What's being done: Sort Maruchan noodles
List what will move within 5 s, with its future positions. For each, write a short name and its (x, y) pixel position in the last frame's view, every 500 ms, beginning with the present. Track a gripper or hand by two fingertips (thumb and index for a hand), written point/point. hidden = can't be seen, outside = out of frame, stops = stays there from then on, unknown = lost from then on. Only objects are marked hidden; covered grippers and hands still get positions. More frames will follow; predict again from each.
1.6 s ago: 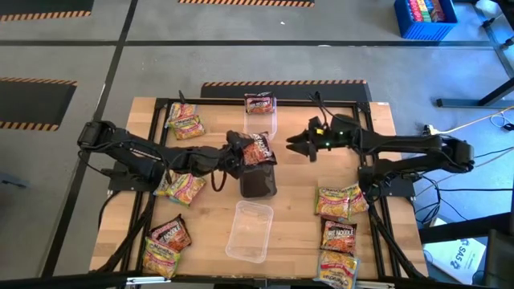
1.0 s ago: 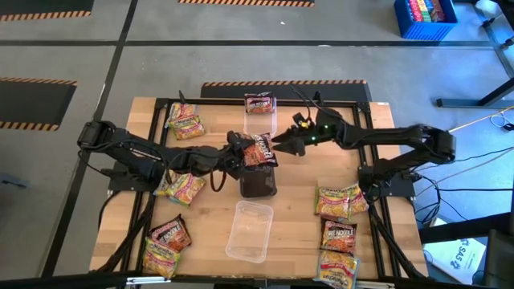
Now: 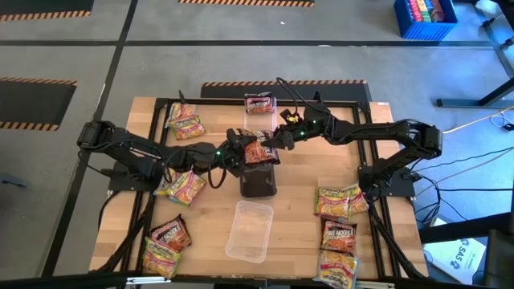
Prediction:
orange and black Fire Noodle packet: (259, 147) (256, 146) (251, 145) (252, 143) (252, 139) (251, 137) (251, 137) (251, 137) (251, 138) (250, 141) (251, 135)
robot's left gripper: (257, 138)/(256, 144) (253, 138)/(253, 144) (251, 137)/(251, 143) (252, 135)/(252, 141) (252, 131)/(253, 137) (251, 129)/(253, 136) (253, 131)/(254, 137) (251, 130)/(252, 136) (251, 128)/(253, 138) (247, 131)/(252, 143) (238, 134)/(242, 147)
robot's right gripper: (261, 145)/(260, 142) (261, 143)/(260, 140) (261, 143)/(261, 142) (260, 144)/(260, 141) (258, 141)/(259, 139) (258, 140)/(258, 138) (256, 141)/(256, 139) (255, 139)/(255, 137) (255, 139)/(255, 137) (256, 140)/(255, 139) (257, 132)/(257, 131)

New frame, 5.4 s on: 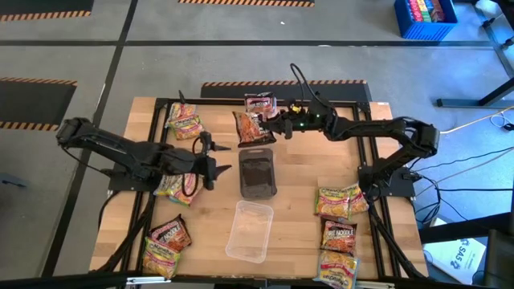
orange and black Fire Noodle packet: (253, 128) (254, 128) (258, 120) (262, 110) (262, 107) (261, 104) (260, 103) (259, 105) (263, 107) stops
hand on the right: outside outside outside outside outside outside (299, 278)/(292, 266) (292, 278)/(286, 266) (286, 279)/(282, 265) stops
robot's left gripper: (232, 150)/(232, 165) (232, 154)/(232, 169) (231, 161)/(230, 176) (233, 162)/(233, 178) (232, 162)/(232, 178) (232, 153)/(234, 168) (235, 160)/(234, 175) stops
robot's right gripper: (260, 123)/(260, 122) (261, 123)/(260, 122) (264, 116)/(264, 114) (268, 108)/(269, 106) (268, 95)/(269, 93) (262, 92)/(262, 90) (266, 100)/(265, 98) (262, 103)/(261, 101) (267, 110)/(266, 108) (266, 112)/(265, 110) (270, 112)/(270, 110)

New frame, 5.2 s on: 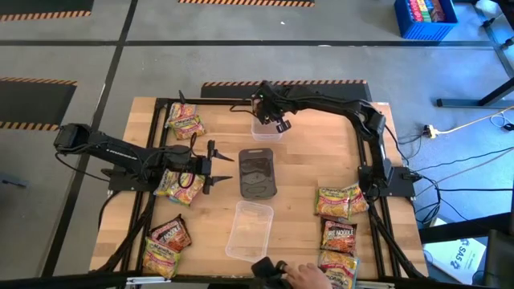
orange and black Fire Noodle packet: (171, 235) (171, 235) (171, 235) (171, 235) (171, 235) (171, 235) (171, 235) (171, 235) (171, 235) (180, 241) (190, 232)
robot's left gripper: (235, 162)/(233, 177) (235, 162)/(233, 177) (234, 162)/(233, 177) (234, 163)/(232, 178) (233, 178)/(227, 192) (238, 174)/(235, 189) (231, 180)/(233, 193) (177, 221)/(184, 232) (167, 224)/(174, 234) (181, 230)/(185, 237) (195, 222)/(196, 226)
robot's right gripper: (270, 114)/(269, 112) (265, 114)/(264, 112) (266, 109)/(264, 100) (265, 108)/(263, 100) (286, 140)/(284, 131) (301, 161)/(300, 151) (300, 180)/(299, 170) (300, 201)/(297, 190) (297, 209)/(294, 198) (290, 208)/(288, 198) (290, 208)/(288, 197)

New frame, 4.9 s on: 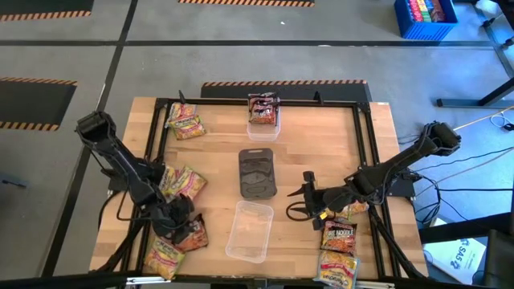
orange and black Fire Noodle packet: (189, 234) (194, 227) (195, 226) (206, 214) (217, 201) (231, 188) (247, 174) (251, 170) (252, 168) (252, 166) (258, 161)
robot's left gripper: (192, 224)/(194, 229) (199, 220)/(200, 223) (200, 220)/(200, 221) (207, 223)/(207, 224) (216, 207)/(216, 208) (234, 180)/(234, 180) (249, 167)/(249, 167) (255, 169)/(255, 170) (256, 168)/(256, 169) (253, 166)/(254, 171) (245, 151)/(249, 167)
robot's right gripper: (290, 208)/(288, 197) (290, 209)/(288, 198) (289, 209)/(287, 198) (289, 209)/(287, 198) (285, 207)/(284, 195) (272, 188)/(274, 169) (262, 183)/(263, 165) (258, 177)/(261, 160) (257, 175)/(258, 167) (258, 173)/(258, 167) (265, 166)/(266, 160)

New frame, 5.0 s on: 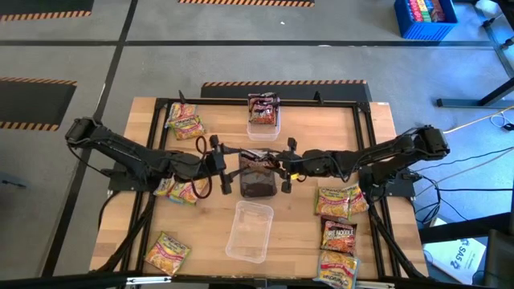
orange and black Fire Noodle packet: (258, 161) (256, 164) (257, 165) (257, 164) (258, 146) (258, 123) (260, 109) (262, 110) (262, 114) (260, 119) (259, 122)
robot's left gripper: (245, 151)/(249, 167) (252, 159)/(252, 175) (260, 159)/(260, 174) (260, 163)/(259, 170) (257, 149)/(257, 155) (262, 115)/(262, 121) (262, 110)/(262, 116) (261, 115)/(261, 119) (260, 119)/(260, 123) (258, 120)/(258, 127) (258, 115)/(258, 124)
robot's right gripper: (265, 166)/(266, 160) (264, 173)/(265, 167) (264, 173)/(264, 167) (264, 173)/(264, 165) (279, 167)/(282, 151) (295, 167)/(297, 153) (297, 160)/(301, 146) stops

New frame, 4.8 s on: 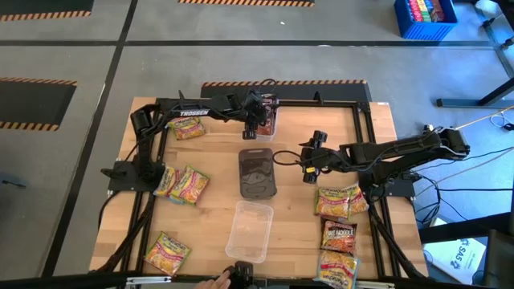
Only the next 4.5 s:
orange and black Fire Noodle packet: (338, 237) (338, 237) (338, 237) (338, 237) (338, 237) (330, 234) (320, 231) (310, 227) stops
robot's left gripper: (259, 115)/(259, 123) (258, 112)/(259, 122) (247, 134)/(248, 144) (239, 175)/(239, 186) (233, 190)/(234, 200) (234, 190)/(234, 200) (234, 189)/(234, 200) (238, 189)/(238, 199) (264, 208)/(263, 220) (297, 228)/(294, 239)
robot's right gripper: (296, 160)/(299, 146) (296, 160)/(300, 146) (305, 177)/(306, 163) (312, 209)/(311, 196) (332, 238)/(335, 226) (332, 244)/(336, 235) (306, 234)/(307, 225) (295, 217)/(297, 208) (309, 211)/(310, 202) (307, 210)/(309, 201)

